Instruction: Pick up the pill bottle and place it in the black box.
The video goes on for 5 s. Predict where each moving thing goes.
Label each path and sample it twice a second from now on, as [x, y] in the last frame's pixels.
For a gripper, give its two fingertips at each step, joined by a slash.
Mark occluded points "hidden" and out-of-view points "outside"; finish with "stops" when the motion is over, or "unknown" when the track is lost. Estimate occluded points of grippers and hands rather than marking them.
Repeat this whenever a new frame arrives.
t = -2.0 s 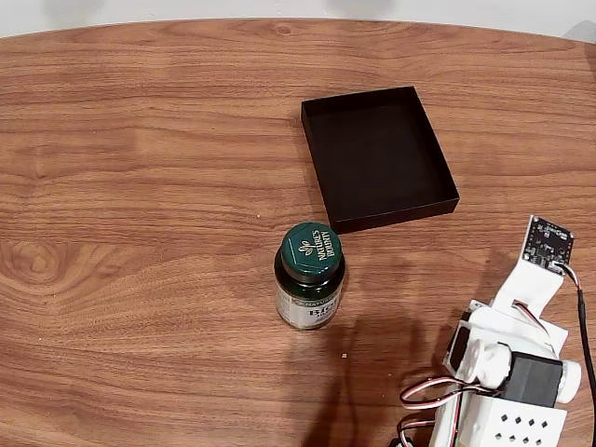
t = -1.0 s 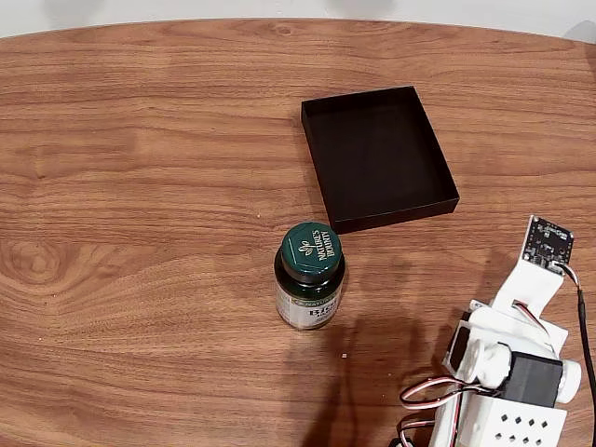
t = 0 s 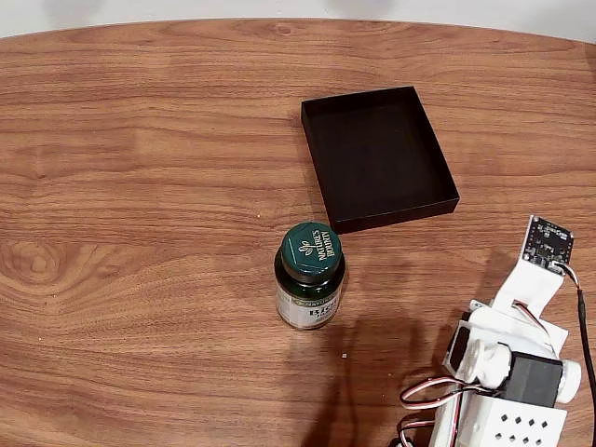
gripper: [533, 231]/[532, 235] [496, 221]/[490, 239] [458, 200]/[456, 205] [371, 203]/[365, 231] [351, 193]/[343, 249] [388, 166]/[368, 228] [371, 154]/[356, 214] [343, 166]/[343, 225] [328, 165]/[329, 221] [327, 160]/[327, 210] [324, 156]/[324, 202]

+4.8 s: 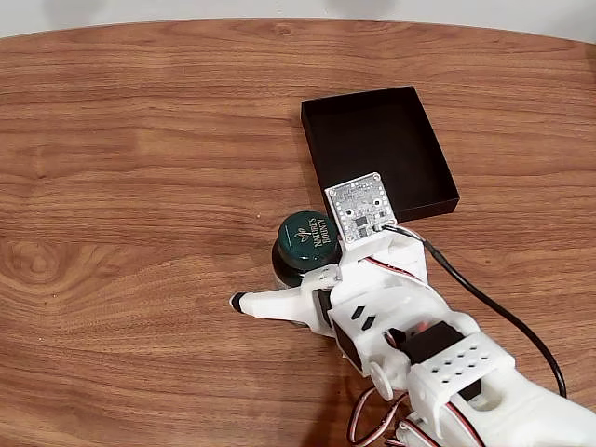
green-capped pill bottle: [306, 270] [308, 264] [307, 255] [303, 244] [312, 218] [335, 202] [362, 167] [365, 146] [370, 136] [376, 127] [377, 132]
gripper: [326, 157]/[326, 206] [323, 151]/[323, 190] [324, 141]/[323, 174] [329, 128]/[327, 153] [335, 119]/[332, 141] [399, 100]/[389, 119] [417, 46]/[413, 71] [418, 42]/[413, 63] [424, 39]/[418, 58] [432, 47]/[424, 64] [427, 52]/[419, 70]

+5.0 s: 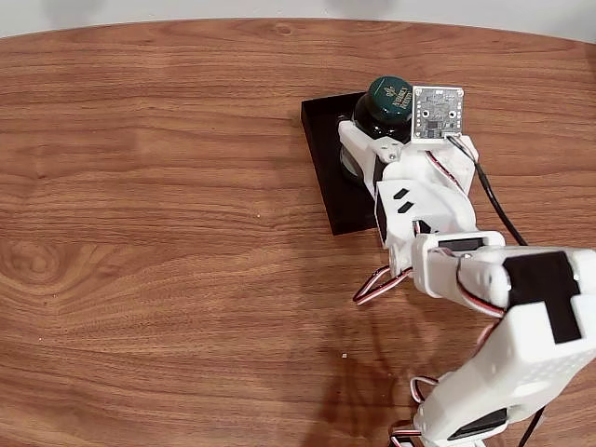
green-capped pill bottle: [377, 132] [368, 129] [369, 121] stops
gripper: [427, 52]/[419, 70] [417, 51]/[407, 68] [419, 48]/[409, 65] [415, 45]/[405, 66] [417, 54]/[403, 86] [424, 38]/[413, 83] [447, 40]/[431, 95] [453, 82]/[434, 137] [466, 131]/[446, 177] [471, 178]/[462, 205] [452, 223]/[452, 223]

